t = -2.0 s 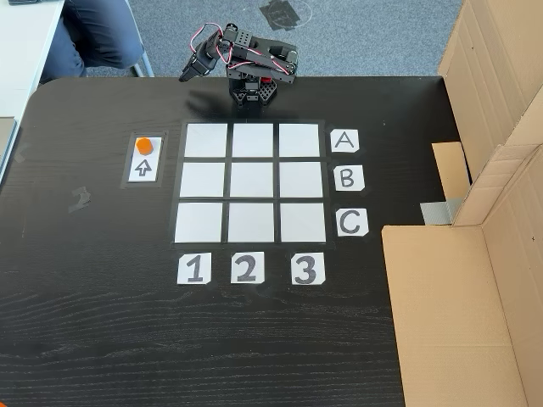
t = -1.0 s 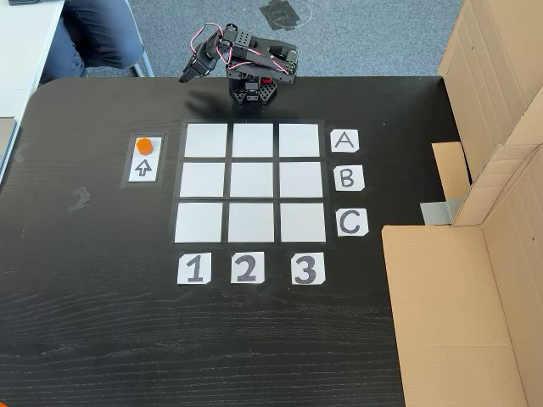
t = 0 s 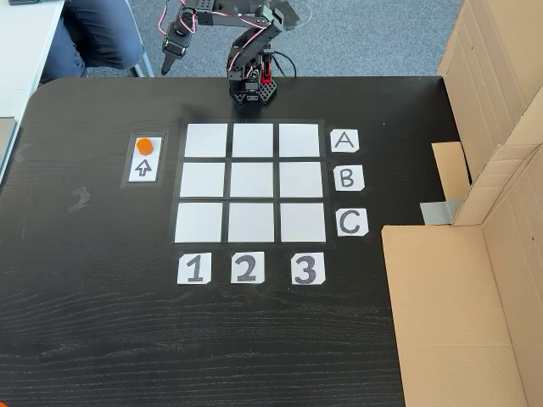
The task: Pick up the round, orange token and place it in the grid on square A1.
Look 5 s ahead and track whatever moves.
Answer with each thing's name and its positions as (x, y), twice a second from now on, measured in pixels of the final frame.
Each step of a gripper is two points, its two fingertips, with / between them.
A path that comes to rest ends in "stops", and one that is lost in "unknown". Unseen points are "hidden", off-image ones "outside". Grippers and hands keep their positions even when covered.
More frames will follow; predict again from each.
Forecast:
round orange token: (144, 146) (144, 146) (144, 146) (144, 146) (144, 146) (144, 147) (144, 147) (143, 145) (142, 141) (151, 121) (163, 97)
gripper: (165, 69)/(168, 59) (144, 88)/(145, 75) (138, 121)/(137, 106) (146, 141)/(143, 127) (148, 145)/(145, 129) (147, 144)/(144, 128) (144, 143)/(142, 127) (144, 144)/(143, 130) (145, 144)/(143, 135) (136, 125)/(135, 116) (154, 88)/(152, 80)

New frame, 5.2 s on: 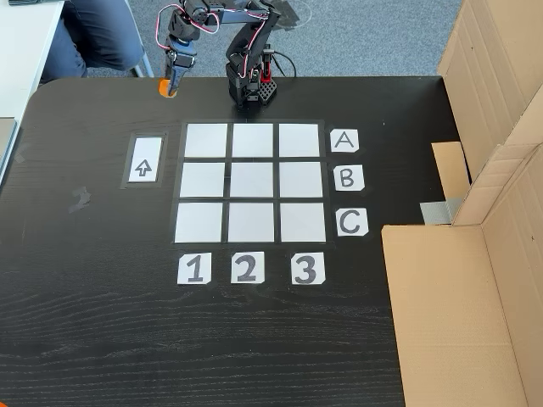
round orange token: (167, 87) (195, 100) (199, 113) (199, 125) (202, 133) (207, 134) stops
gripper: (170, 91)/(167, 83) (198, 102)/(193, 95) (203, 113)/(197, 106) (200, 127)/(194, 120) (205, 134)/(198, 127) (210, 136)/(203, 129) (209, 137)/(201, 130) (206, 136)/(196, 125) (189, 127)/(179, 115) (154, 80)/(149, 66) (162, 50)/(164, 38)

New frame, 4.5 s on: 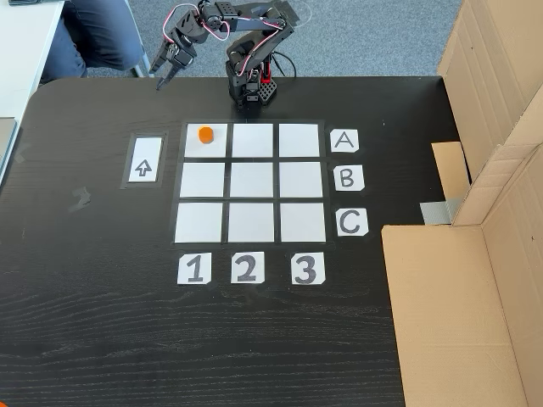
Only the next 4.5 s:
gripper: (154, 80)/(149, 66) (162, 50)/(164, 38) (175, 58)/(179, 49) (179, 69)/(181, 62) (180, 71)/(182, 67) (180, 71)/(180, 71) stops

